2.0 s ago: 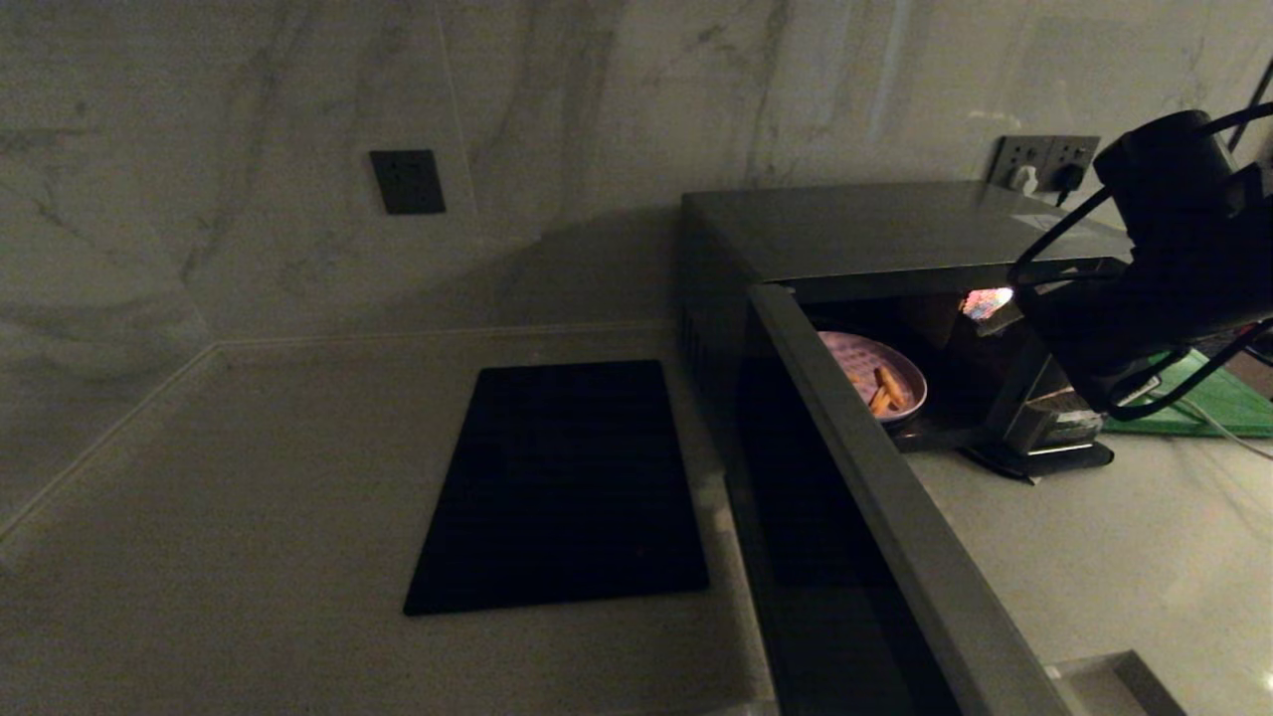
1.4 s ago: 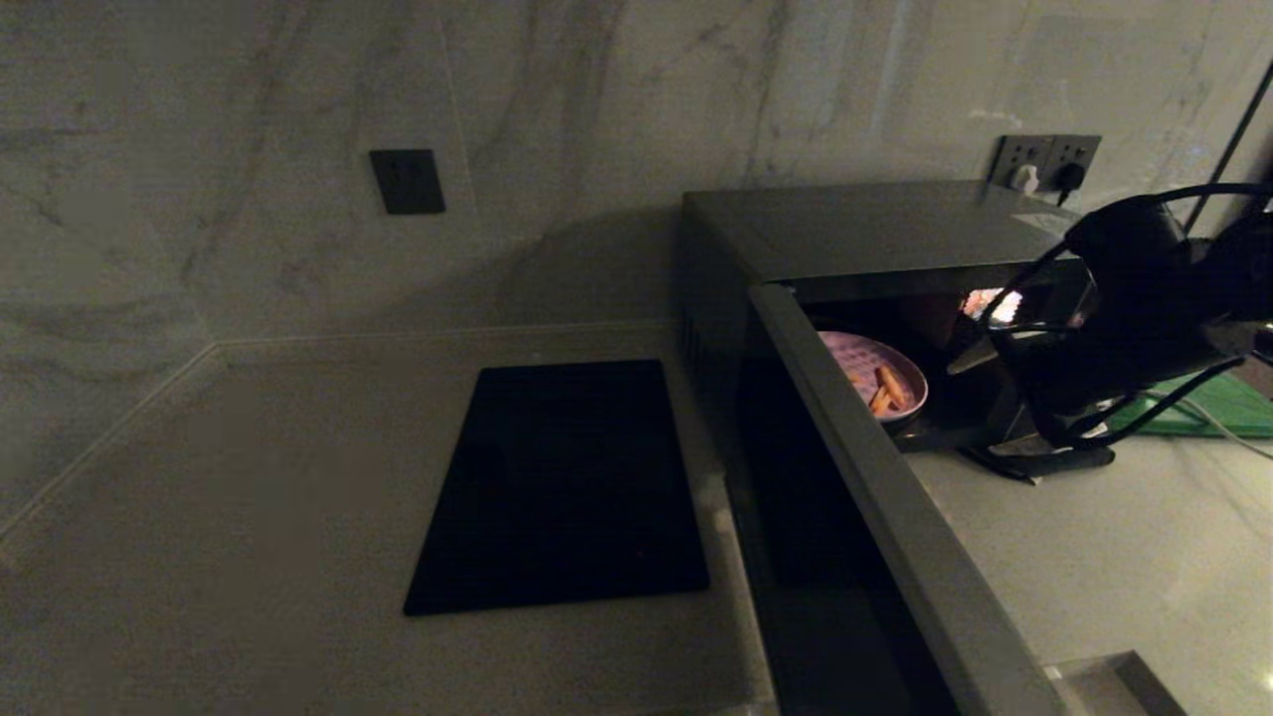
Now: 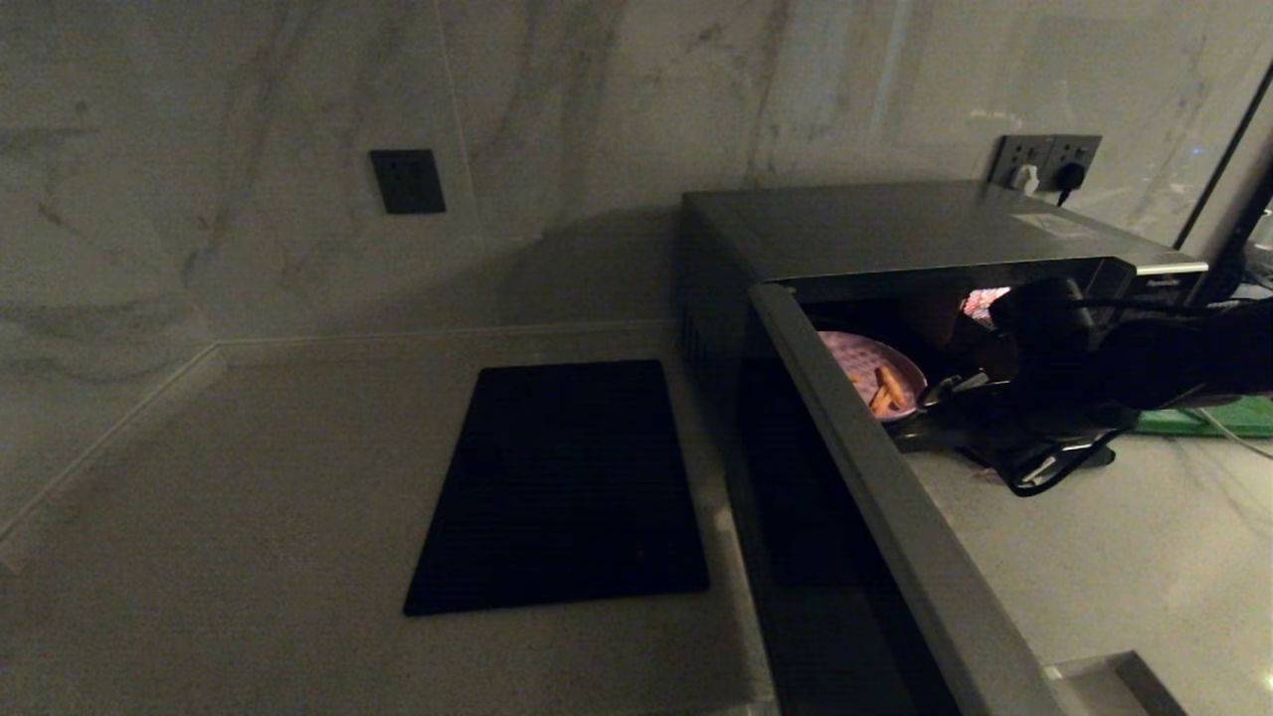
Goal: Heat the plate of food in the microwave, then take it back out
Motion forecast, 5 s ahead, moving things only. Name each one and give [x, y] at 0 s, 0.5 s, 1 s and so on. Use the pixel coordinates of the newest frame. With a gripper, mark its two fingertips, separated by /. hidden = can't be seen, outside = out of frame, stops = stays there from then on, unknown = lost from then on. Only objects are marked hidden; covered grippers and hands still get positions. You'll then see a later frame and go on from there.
robot's right gripper: [926, 402]/[976, 466] [891, 400]/[938, 461] [884, 397]/[930, 456] [878, 402]/[924, 460] [880, 410]/[927, 469] [890, 408]/[938, 468] [893, 412]/[943, 473] [889, 403]/[938, 464] [887, 409]/[935, 468] [889, 416]/[930, 467] [909, 430]/[913, 436]

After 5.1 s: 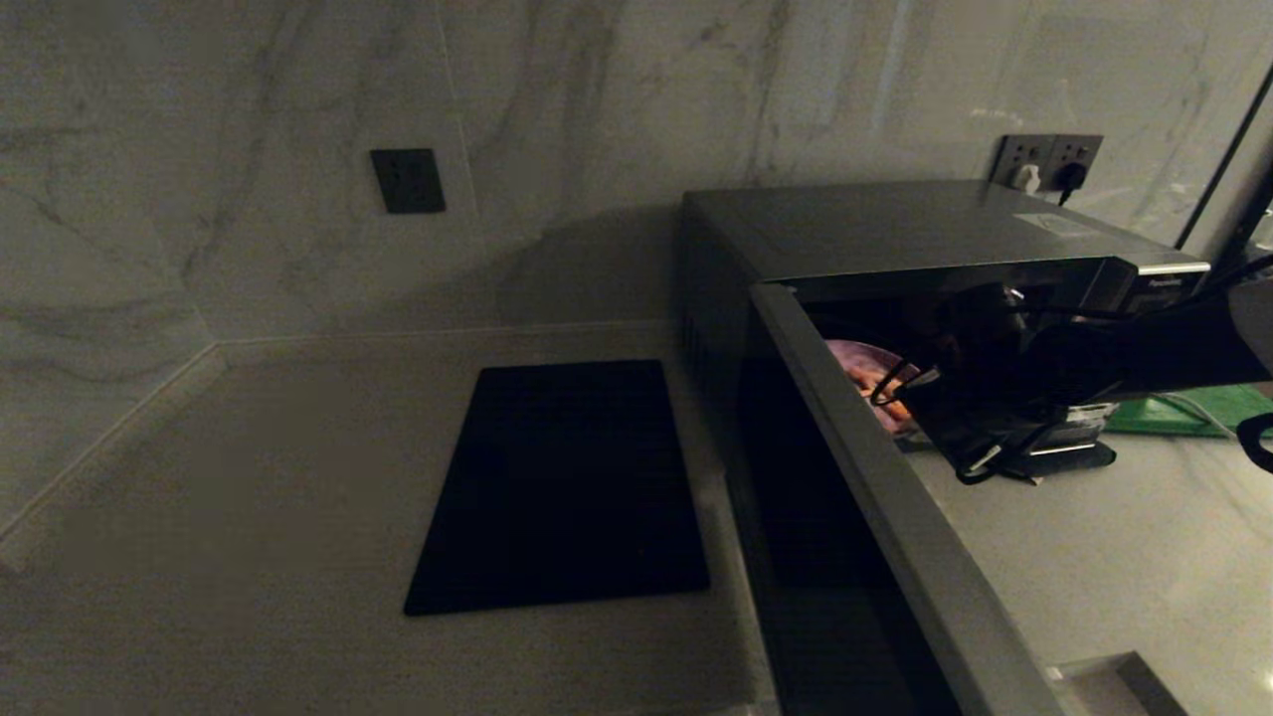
purple plate of fries: [859, 388] [867, 394] [884, 393] [925, 426] [1086, 498] [1214, 543] [1271, 569] [1271, 587] stops
robot's right gripper: [913, 430]/[914, 431] [923, 422]/[924, 424] [946, 414]/[948, 416] [992, 455]/[994, 457] [1169, 535]/[1172, 538] outside outside outside outside outside outside

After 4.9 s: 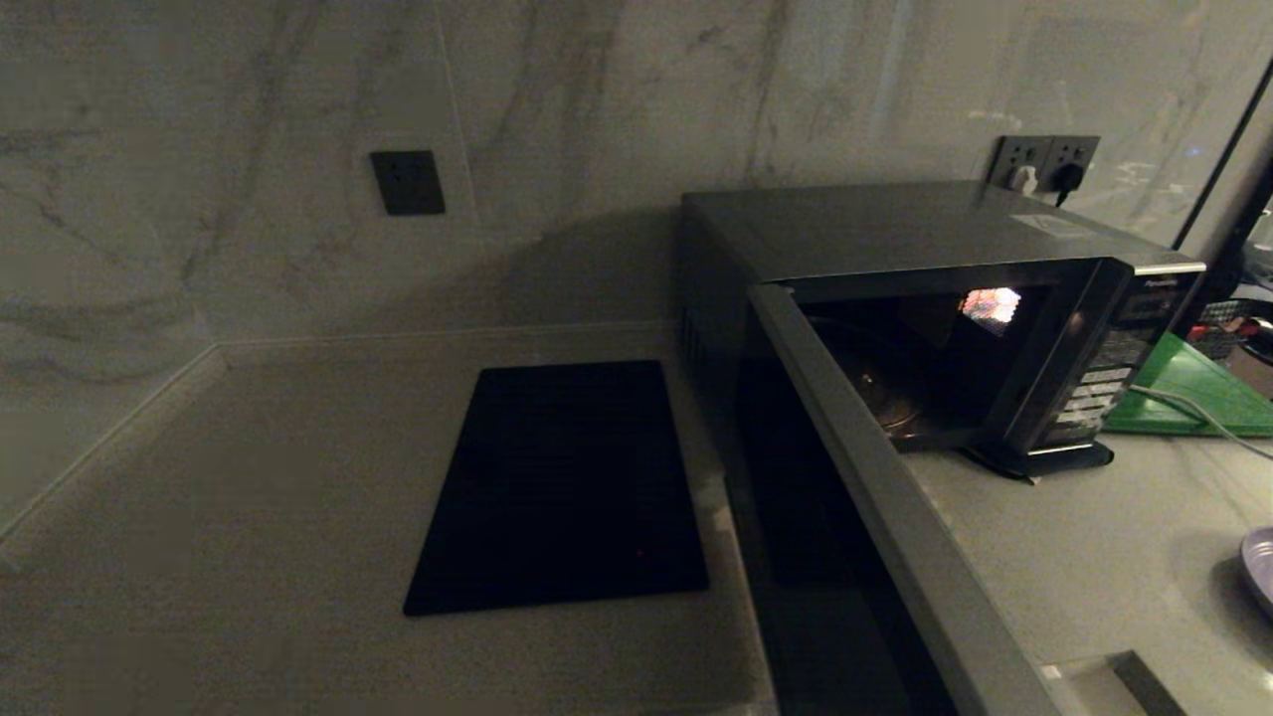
black and silver microwave door: [863, 561] [863, 561] [863, 561] [863, 561] [863, 561] [863, 561] [905, 556] [950, 550] [971, 532] [987, 512] [997, 486]
robot's right gripper: outside outside outside outside [1105, 371]/[1104, 372] [873, 480]/[874, 480] [823, 513]/[826, 513] [869, 452]/[872, 451] [926, 450]/[930, 449] [977, 420]/[981, 420] [1024, 410]/[1028, 410]

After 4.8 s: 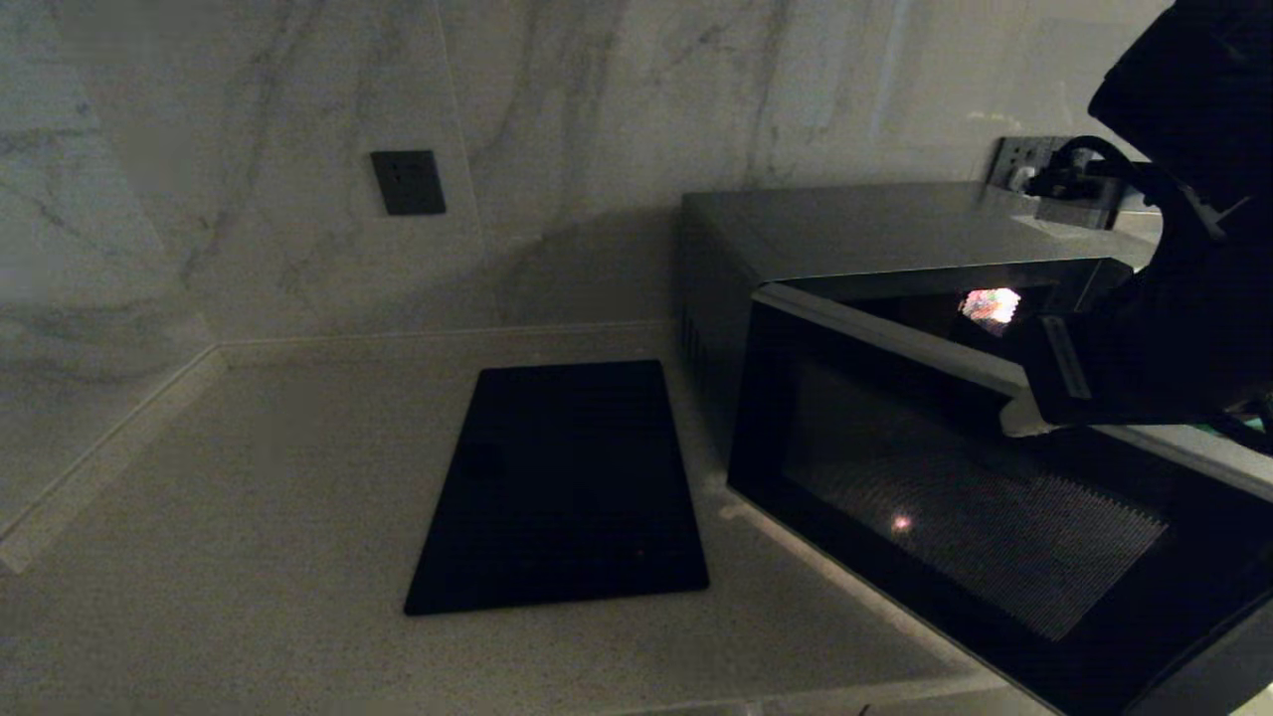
black and silver microwave door: [997, 499] [998, 466] [982, 427] [959, 404] [946, 391] [940, 387] [934, 383] [929, 380] stops
robot's right gripper: [1003, 416]/[1007, 416] [1046, 390]/[1050, 390] [1028, 342]/[1031, 343] [1020, 334]/[1023, 335] [1016, 306]/[1019, 306] [1022, 291]/[1024, 292] [1009, 289]/[1011, 290] [1001, 285]/[1003, 286] [994, 279]/[997, 280] [1015, 287]/[1018, 288] [1195, 347]/[1199, 348]

